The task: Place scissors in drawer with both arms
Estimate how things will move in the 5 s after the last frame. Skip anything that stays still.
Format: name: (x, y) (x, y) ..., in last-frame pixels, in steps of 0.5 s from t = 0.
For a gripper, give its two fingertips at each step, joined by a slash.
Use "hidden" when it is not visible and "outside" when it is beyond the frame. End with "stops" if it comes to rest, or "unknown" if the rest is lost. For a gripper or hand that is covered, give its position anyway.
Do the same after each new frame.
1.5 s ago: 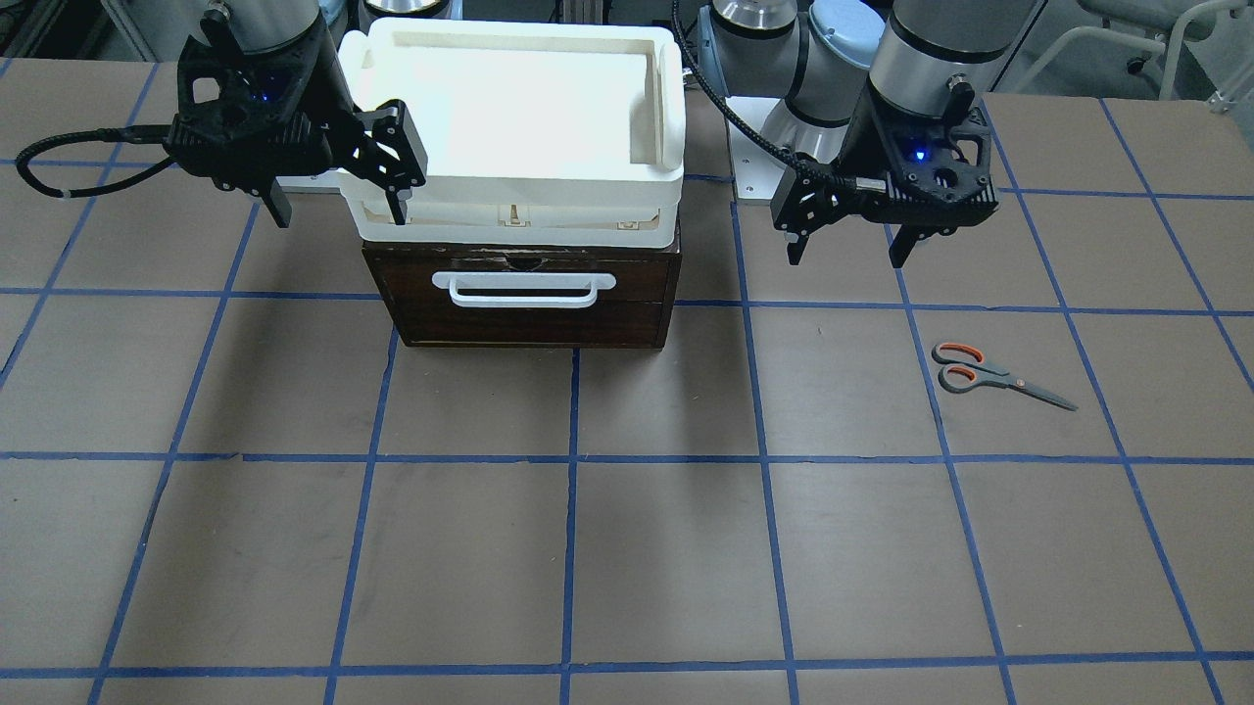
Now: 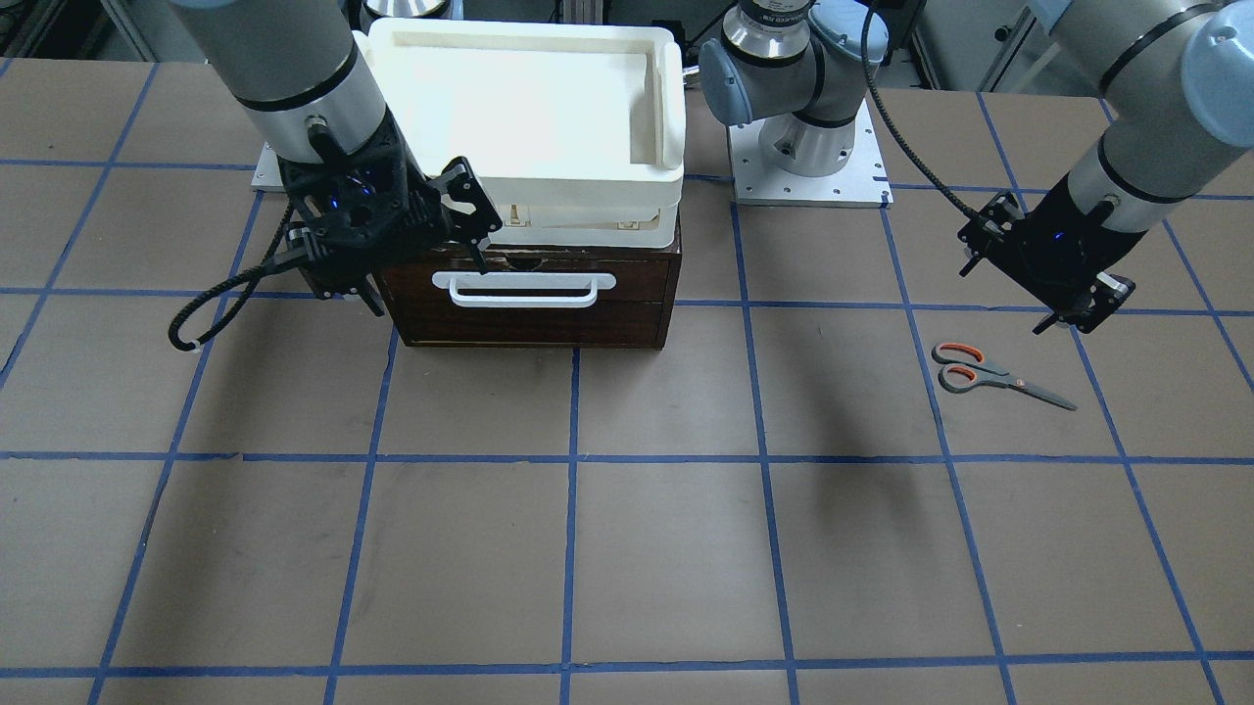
wooden drawer with white handle: (525, 249) (525, 249) (525, 249) (525, 249) (525, 249) (525, 249) (525, 249) (525, 249) (525, 256) (526, 271) (526, 289)
robot's left gripper: (1032, 327)/(966, 275) (1061, 340)/(1029, 274) (1064, 370)/(1057, 307) (1041, 396)/(1041, 338) (1014, 397)/(1011, 341) (995, 395)/(997, 340) (997, 401)/(1001, 346) (998, 403)/(1001, 352) (1002, 408)/(1006, 358) stops
robot's right gripper: (478, 268)/(384, 304) (520, 260)/(455, 323) (522, 244)/(486, 319) (511, 268)/(507, 346) (510, 277)/(514, 348) (514, 280)/(520, 347) (513, 279)/(520, 342) (513, 296)/(521, 347) (517, 314)/(524, 357) (522, 338)/(529, 380) (522, 364)/(528, 406)

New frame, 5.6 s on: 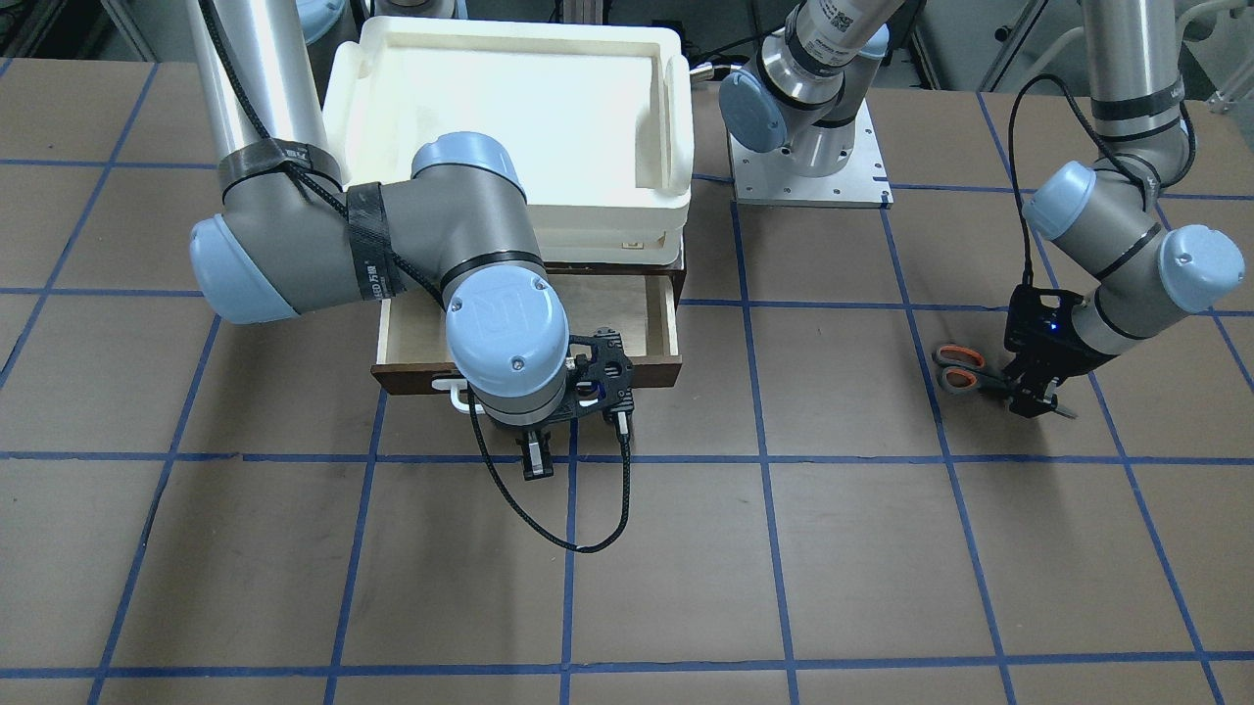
orange-handled scissors: (995, 382) (998, 384) (1001, 385) (1025, 391) (1055, 397) (1044, 397) (998, 391) (951, 386) (847, 374) (743, 362) (651, 352)
wooden drawer with white handle: (527, 309) (525, 326) (524, 343) (522, 351) stops
robot's left gripper: (999, 401)/(1002, 376) (1006, 399)/(1008, 381) (1011, 399)/(1013, 384) (1035, 406)/(1037, 391) (1068, 416)/(1069, 400) (1082, 418)/(1080, 400) (1051, 409)/(1048, 390) (973, 398)/(967, 377) (861, 381)/(853, 359) (755, 367)/(748, 346) (671, 353)/(664, 333)
robot's right gripper: (524, 396)/(531, 438) (520, 420)/(527, 463) (518, 440)/(524, 485) (520, 457)/(526, 506) (517, 444)/(525, 512) (512, 423)/(521, 505) (504, 354)/(505, 438) (483, 245)/(451, 319) (458, 202)/(379, 255) (413, 198)/(311, 223) (393, 188)/(288, 195)

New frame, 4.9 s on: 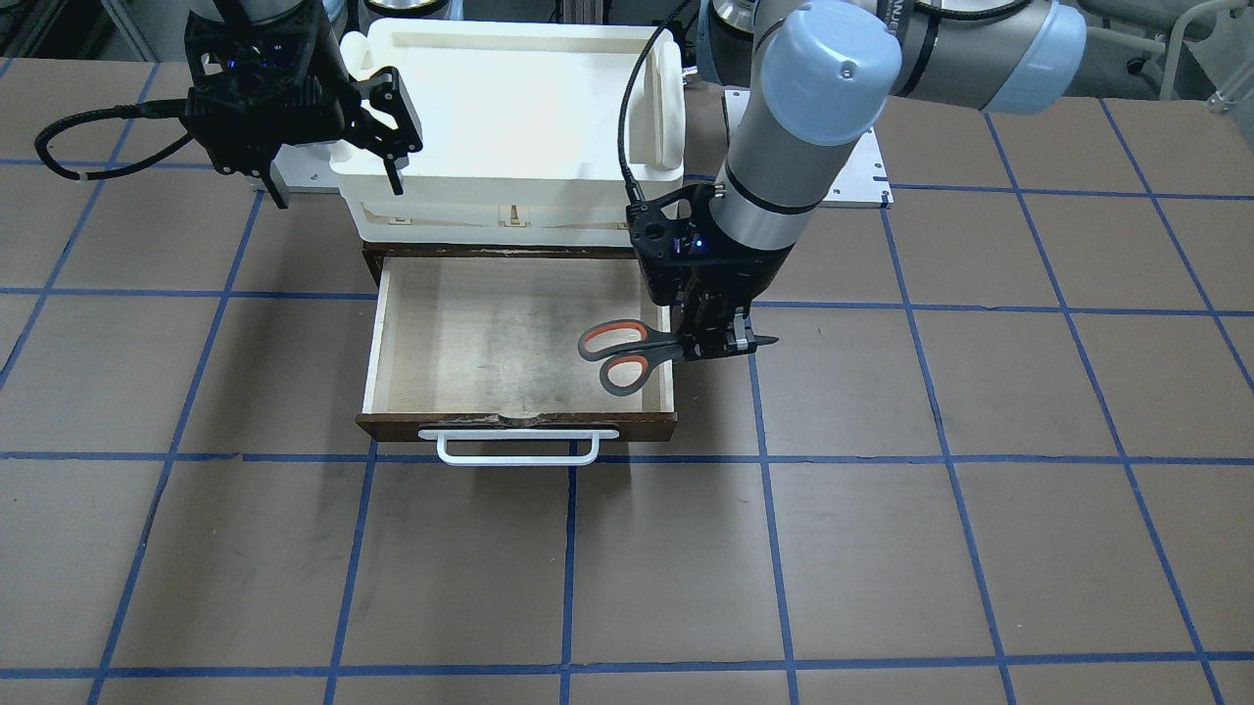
orange-handled scissors: (662, 352) (611, 349) (559, 346) (528, 344) stops
robot's left gripper: (690, 356)/(683, 335) (611, 355)/(605, 336) (567, 348)/(562, 329) (549, 347)/(546, 328) (548, 348)/(545, 329) (549, 355)/(543, 317) (586, 373)/(571, 322) (706, 392)/(664, 341) (828, 353)/(758, 318) (894, 270)/(807, 254) (903, 218)/(807, 213)
robot's right gripper: (395, 191)/(290, 202) (390, 183)/(286, 184) (387, 183)/(282, 183) (387, 182)/(283, 182) (386, 182)/(282, 181) (382, 183)/(277, 181) (383, 183)/(278, 181) (399, 196)/(299, 196) (394, 203)/(294, 200) (377, 208)/(279, 195) (357, 217)/(259, 202)

